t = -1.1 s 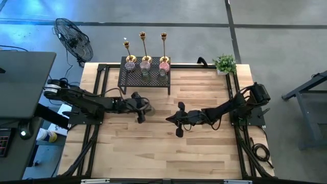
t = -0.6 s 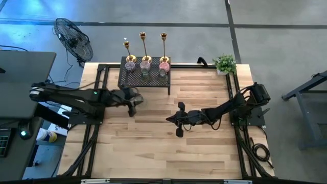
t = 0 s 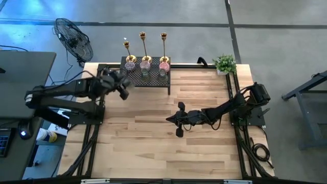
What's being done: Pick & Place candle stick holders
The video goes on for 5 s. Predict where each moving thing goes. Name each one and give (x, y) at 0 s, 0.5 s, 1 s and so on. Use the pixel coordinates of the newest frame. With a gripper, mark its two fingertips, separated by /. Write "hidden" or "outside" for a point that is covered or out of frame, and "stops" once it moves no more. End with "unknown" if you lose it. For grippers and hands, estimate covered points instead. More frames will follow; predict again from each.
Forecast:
clear glass candle holder: (129, 85) (129, 81) (128, 77) stops
robot's left gripper: (126, 77)/(130, 82) (126, 70)/(130, 74) (127, 70)/(132, 74) (126, 67)/(131, 72) (124, 72)/(127, 77) (133, 95)/(133, 95) (131, 97)/(131, 97) (129, 98)/(129, 98) stops
robot's right gripper: (166, 120)/(166, 119) (166, 120)/(166, 119) (166, 120)/(166, 120) (166, 120)/(166, 120) (167, 120)/(167, 120) (189, 106)/(189, 106) (204, 94)/(204, 94) (207, 91)/(207, 91) (208, 89)/(208, 89) stops

